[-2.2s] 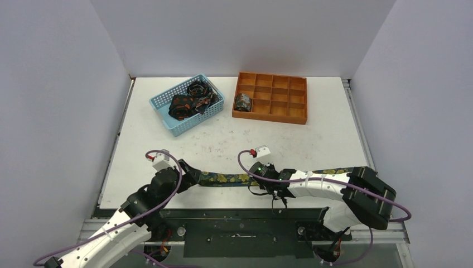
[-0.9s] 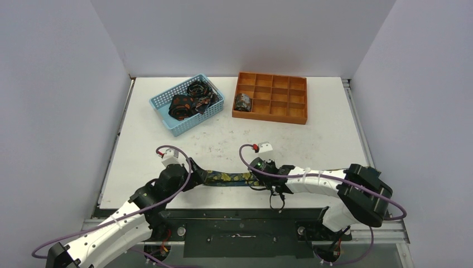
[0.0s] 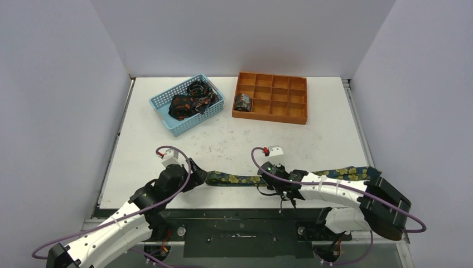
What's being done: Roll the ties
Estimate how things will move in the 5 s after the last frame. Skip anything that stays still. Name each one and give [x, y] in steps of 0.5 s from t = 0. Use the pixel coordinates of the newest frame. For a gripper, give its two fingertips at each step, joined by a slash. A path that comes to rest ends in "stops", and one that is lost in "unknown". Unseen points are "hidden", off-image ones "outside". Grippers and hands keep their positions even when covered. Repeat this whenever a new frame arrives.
robot's left gripper: [193, 179]/[207, 173] [193, 179]/[206, 174] [216, 171]/[216, 171] [216, 174]/[216, 174] [210, 183]/[210, 183] [212, 175]/[212, 175] [211, 178]/[211, 178] [208, 183]/[208, 183] [213, 166]/[213, 166] [210, 178]/[210, 178] [208, 178]/[208, 178]
robot's right gripper: [270, 179]/[271, 179] [264, 177]/[277, 175] [258, 179]/[258, 179] [259, 183]/[260, 183] [259, 184]/[259, 184] [244, 176]/[246, 175] [245, 177]/[247, 176] [244, 181]/[245, 181] [245, 178]/[246, 178] [247, 178]/[249, 178] [240, 182]/[246, 180]

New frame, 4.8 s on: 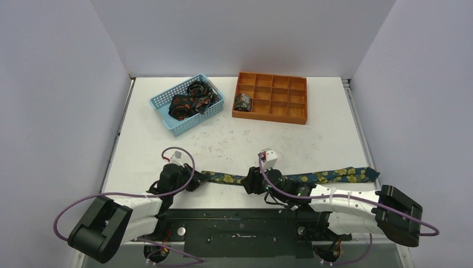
blue tie with yellow flowers: [296, 178] [293, 178] [293, 179] [293, 179] [291, 179] [289, 179] [288, 179] [287, 178] stops
robot's left gripper: [209, 177]/[209, 177] [202, 174]/[203, 173] [196, 179]/[204, 173] [202, 179]/[202, 179] [200, 177]/[200, 177] [199, 179]/[199, 179] [198, 176]/[198, 176] [194, 180]/[194, 180] stops
robot's right gripper: [242, 181]/[249, 179] [225, 179]/[230, 177] [221, 186]/[224, 185] [220, 188]/[224, 186] [233, 177]/[234, 176] [219, 181]/[219, 181] [216, 179]/[216, 179] [209, 176]/[210, 176] [213, 175]/[213, 175] [218, 174]/[218, 174] [226, 175]/[232, 173]

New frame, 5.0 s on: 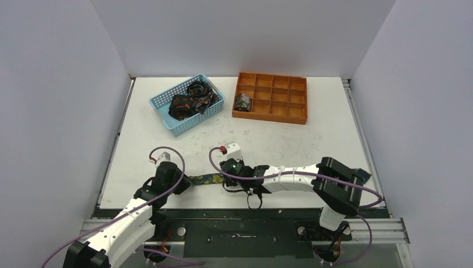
blue tie with yellow flowers: [285, 177] [285, 177] [285, 177] [285, 177] [284, 177] [279, 176] [273, 175] [272, 174] [276, 173] stops
robot's left gripper: [193, 181]/[193, 181] [193, 181]/[193, 181] [194, 181]/[194, 181] [193, 181]/[193, 181] [193, 181]/[193, 181] [193, 172]/[193, 172] [196, 169]/[196, 169] [199, 164]/[199, 164] [194, 161]/[194, 161] [192, 159]/[192, 159] [183, 174]/[192, 169]
robot's right gripper: [226, 176]/[232, 173] [231, 176]/[231, 175] [233, 173]/[234, 173] [229, 173]/[230, 172] [218, 179]/[218, 179] [212, 177]/[212, 177] [198, 172]/[198, 172] [197, 172]/[200, 171] [206, 169]/[211, 168] [211, 168]/[211, 167] [224, 168]/[226, 168]

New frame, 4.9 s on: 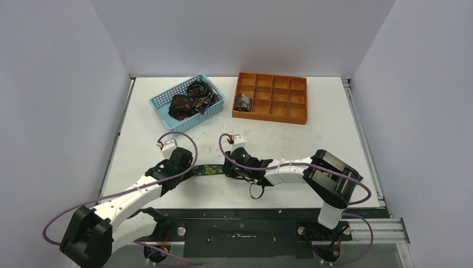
blue tie with yellow flowers: [277, 172] [277, 172] [287, 171] [297, 173] [305, 174] [305, 176] [305, 178] [305, 178] [307, 177] stops
robot's left gripper: [185, 172]/[191, 169] [179, 159]/[190, 154] [194, 165]/[199, 163] [194, 161]/[200, 158] [198, 160]/[206, 155] [190, 167]/[197, 161] [195, 177]/[202, 172] [209, 191]/[214, 189] [217, 180]/[217, 180] [220, 184]/[220, 184] [217, 186]/[217, 186]
robot's right gripper: [223, 168]/[224, 168] [227, 167]/[228, 167] [240, 168]/[241, 168] [261, 170]/[265, 170] [230, 156]/[238, 154] [221, 168]/[227, 164] [230, 172]/[237, 168] [241, 188]/[242, 188] [241, 185]/[244, 184] [241, 182]/[248, 180] [238, 181]/[244, 178]

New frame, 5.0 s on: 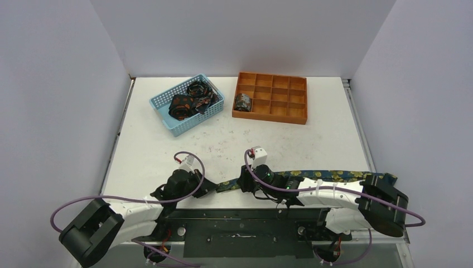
robot's left gripper: [217, 186]/[217, 186] [218, 181]/[218, 181] [222, 189]/[222, 189] [223, 188]/[223, 188] [218, 185]/[220, 185] [215, 185]/[218, 184] [215, 185]/[218, 184] [224, 178]/[224, 178] [229, 184]/[229, 184] [231, 184]/[231, 184] [230, 184]/[233, 183]
robot's right gripper: [238, 181]/[243, 179] [230, 182]/[231, 181] [228, 188]/[229, 188] [235, 185]/[235, 185] [241, 180]/[249, 177] [246, 179]/[247, 178] [244, 179]/[254, 175] [238, 168]/[238, 168] [235, 177]/[236, 177] [238, 182]/[239, 182] [242, 179]/[242, 179]

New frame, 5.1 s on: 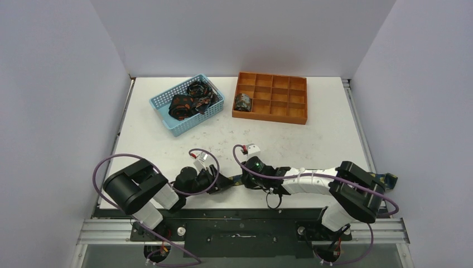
blue tie with yellow flowers: [308, 176] [308, 176] [307, 176] [307, 175] [307, 175] [306, 175] [306, 175] [305, 175] [299, 174] [291, 173] [285, 172]
robot's left gripper: [230, 184]/[234, 183] [224, 184]/[233, 183] [209, 178]/[220, 176] [217, 176]/[222, 175] [218, 177]/[222, 176] [217, 175]/[221, 173] [220, 176]/[220, 176] [219, 175]/[219, 175] [218, 176]/[218, 176] [206, 175]/[206, 175] [198, 175]/[198, 175]
robot's right gripper: [242, 179]/[243, 179] [240, 176]/[241, 176] [240, 175]/[241, 175] [239, 174]/[239, 174] [239, 174]/[239, 174] [238, 174]/[239, 174] [238, 174]/[239, 174] [237, 178]/[238, 177] [229, 175]/[230, 175] [217, 175]/[217, 175] [217, 177]/[218, 177]

